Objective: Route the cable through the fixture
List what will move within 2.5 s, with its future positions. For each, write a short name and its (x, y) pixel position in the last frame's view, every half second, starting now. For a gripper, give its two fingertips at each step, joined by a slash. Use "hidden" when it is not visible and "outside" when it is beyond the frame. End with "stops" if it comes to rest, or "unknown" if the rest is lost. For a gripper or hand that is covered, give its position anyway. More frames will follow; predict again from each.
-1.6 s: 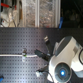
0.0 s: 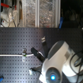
robot's right gripper: (47, 59)/(48, 59) (50, 57)/(50, 56) (50, 56)/(50, 55) (48, 55)/(48, 54) (47, 55)/(47, 54) (46, 54)/(46, 53)

